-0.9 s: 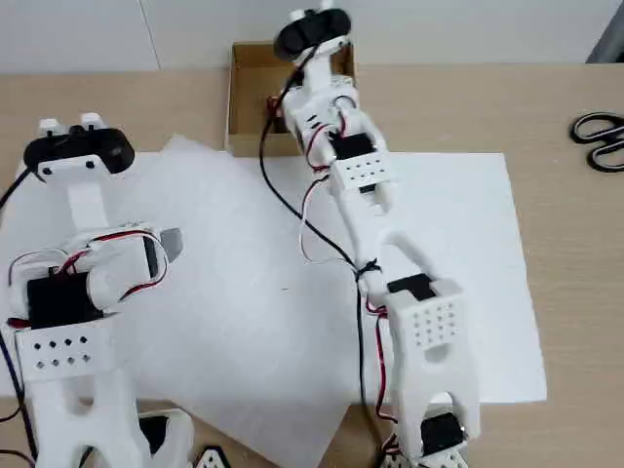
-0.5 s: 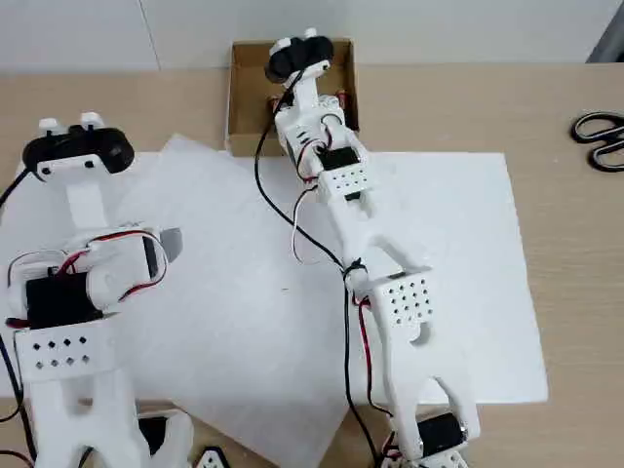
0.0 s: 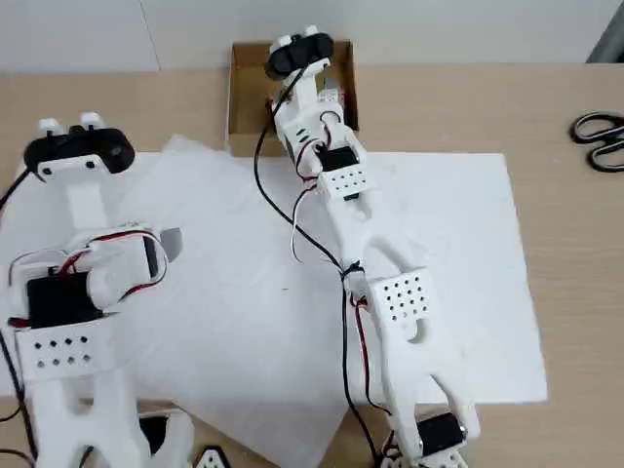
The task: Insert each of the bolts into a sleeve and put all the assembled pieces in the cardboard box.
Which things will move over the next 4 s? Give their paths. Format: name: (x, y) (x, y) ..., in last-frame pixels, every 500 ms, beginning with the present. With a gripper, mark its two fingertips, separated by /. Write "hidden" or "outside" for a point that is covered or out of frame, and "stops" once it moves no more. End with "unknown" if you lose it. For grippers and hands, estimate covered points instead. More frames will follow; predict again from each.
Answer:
left gripper: (123, 237)/(179, 229) (94, 194)/(157, 184) (63, 226)/(137, 212) (88, 223)/(155, 210) (128, 241)/(191, 229) (161, 262)/(221, 254) (173, 272)/(231, 266) stops
right gripper: (289, 100)/(328, 79) (298, 23)/(359, 6) (406, 35)/(509, 29) (483, 137)/(593, 131) (434, 229)/(510, 228) (412, 275)/(473, 277) (410, 282)/(470, 284) stops

